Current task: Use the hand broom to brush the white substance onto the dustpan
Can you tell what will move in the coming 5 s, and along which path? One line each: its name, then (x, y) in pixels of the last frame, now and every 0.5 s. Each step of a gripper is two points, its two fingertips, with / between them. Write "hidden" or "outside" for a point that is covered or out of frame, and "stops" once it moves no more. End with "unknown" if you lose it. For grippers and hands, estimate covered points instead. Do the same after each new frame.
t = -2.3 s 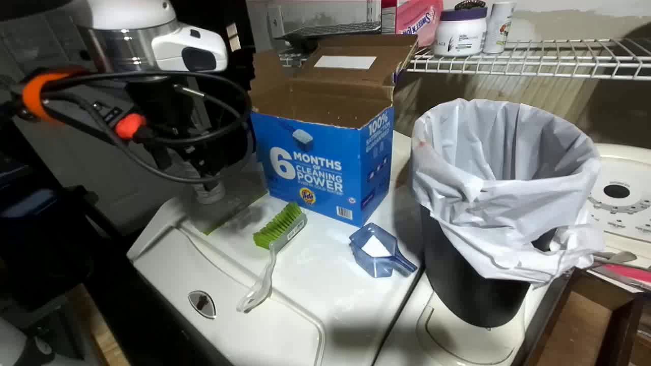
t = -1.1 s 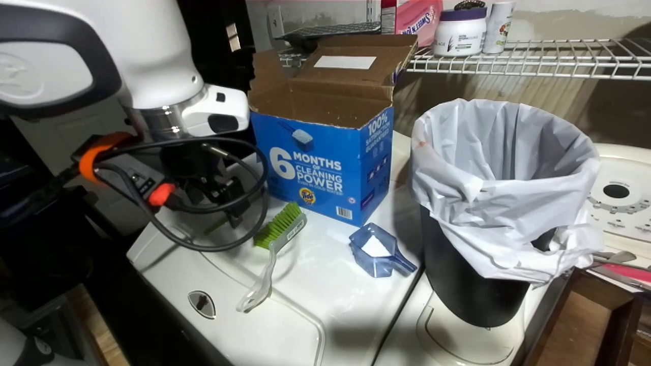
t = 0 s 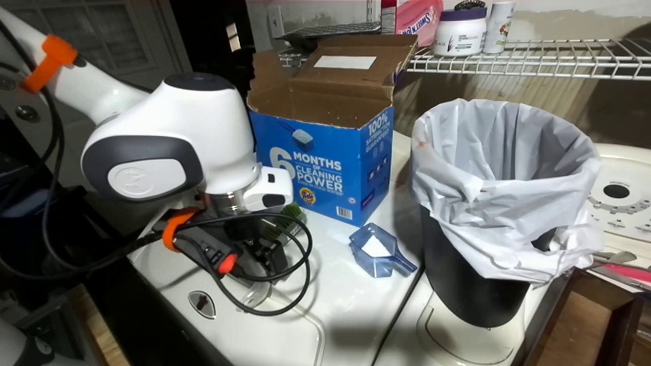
hand broom with green bristles: (274, 251) (274, 251) (279, 253) (280, 254) (283, 256) (278, 247) (273, 239) (258, 240) (253, 248) (252, 247) (248, 239)
gripper: (272, 279)/(240, 259) (288, 279)/(264, 266) (289, 277)/(262, 262) (282, 270)/(260, 260) (275, 277)/(271, 276) (277, 272)/(273, 271) (270, 257)/(266, 257) (259, 248)/(255, 251) (257, 255)/(253, 257) (253, 258)/(249, 261) (249, 247)/(245, 250)

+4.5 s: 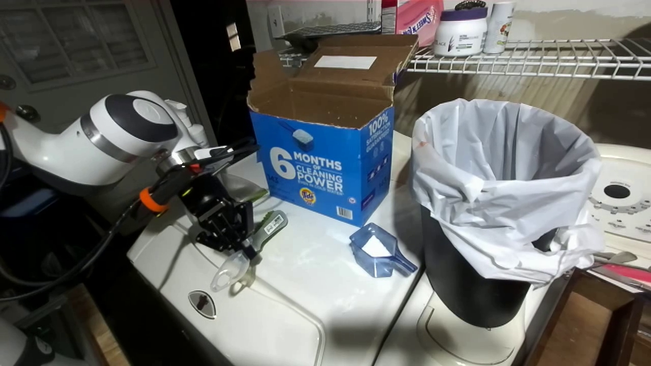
hand broom with green bristles: (252, 247) (247, 238) (240, 237) (231, 236) (224, 234) (224, 233) (225, 228) (227, 224) (230, 228) (232, 234) (231, 237)
gripper: (253, 257)/(249, 260) (249, 247)/(245, 250) (240, 246)/(236, 249) (229, 249)/(225, 250) (222, 247)/(218, 249) (223, 246)/(219, 247) (224, 241)/(220, 241) (226, 237)/(222, 238) (231, 234)/(227, 235) (233, 248)/(229, 249) (231, 252)/(227, 254)

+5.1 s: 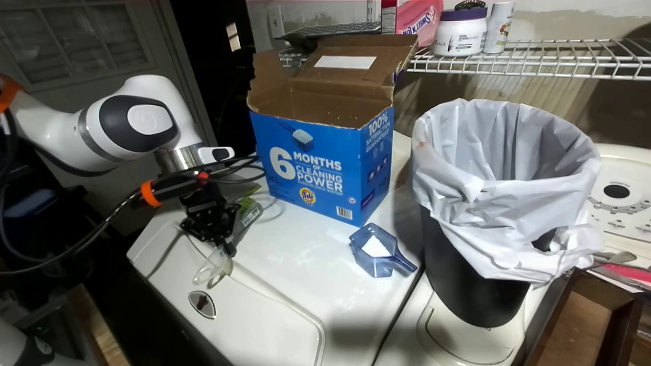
hand broom with green bristles: (231, 238) (227, 234) (223, 232) (224, 230) (224, 228) (225, 227) (226, 225) (227, 224) (229, 221) (232, 215) (234, 211)
gripper: (231, 252)/(227, 253) (227, 248)/(223, 249) (222, 246)/(218, 246) (222, 243)/(217, 244) (222, 243)/(218, 243) (223, 241)/(219, 241) (225, 237)/(221, 238) (225, 236)/(221, 237) (228, 232)/(224, 233) (229, 226)/(225, 226) (235, 225)/(231, 226)

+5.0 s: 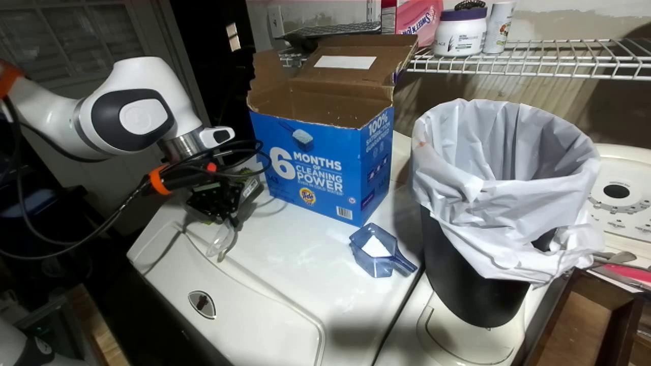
hand broom with green bristles: (234, 211) (235, 219) (236, 226) (234, 228) (231, 225) (231, 222) (231, 217) (230, 214) (229, 212) stops
gripper: (235, 225)/(231, 226) (246, 234)/(242, 235) (241, 242)/(237, 244) (235, 240)/(231, 241) (230, 237)/(227, 238) (231, 234)/(227, 235) (232, 229)/(228, 229) (229, 227)/(225, 227) (229, 224)/(225, 225) (227, 218)/(223, 219) (232, 218)/(228, 219)

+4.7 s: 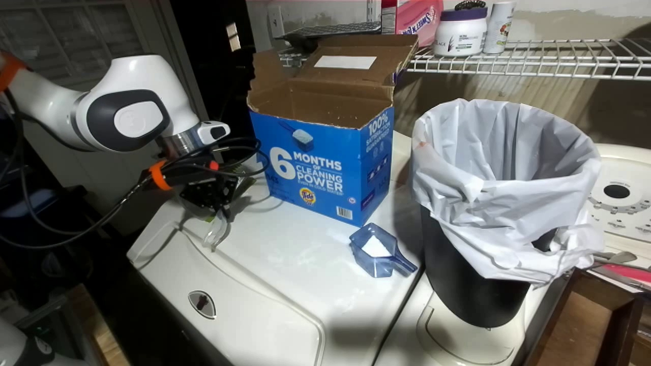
hand broom with green bristles: (228, 204) (232, 212) (235, 219) (236, 224) (232, 224) (227, 225) (224, 222) (223, 219) (223, 216) (224, 211) (226, 202)
gripper: (227, 216)/(223, 217) (242, 220)/(238, 221) (247, 224)/(244, 226) (236, 237)/(232, 238) (231, 237)/(228, 239) (229, 235)/(225, 237) (224, 233)/(221, 234) (223, 231)/(219, 233) (224, 228)/(220, 229) (224, 223)/(221, 224) (227, 213)/(224, 214)

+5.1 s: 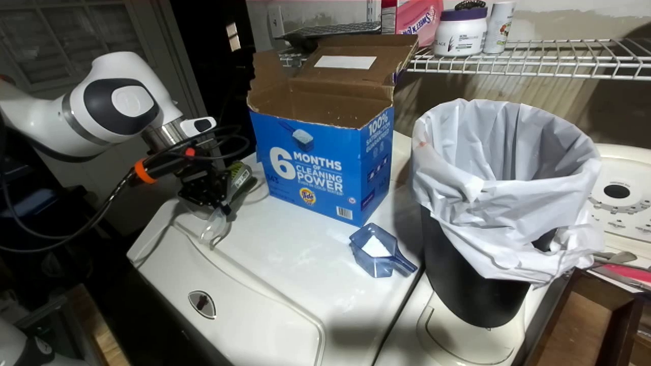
hand broom with green bristles: (226, 200) (229, 213) (232, 226) (242, 236) (256, 245) (267, 250) (273, 249) stops
gripper: (228, 213)/(224, 214) (226, 228)/(222, 229) (229, 238)/(225, 239) (243, 247)/(239, 249) (261, 256)/(257, 258) (274, 264)/(269, 266) (286, 262)/(279, 265) (297, 250)/(270, 263) (284, 215)/(247, 233) (257, 162)/(219, 175) (222, 157)/(180, 162)

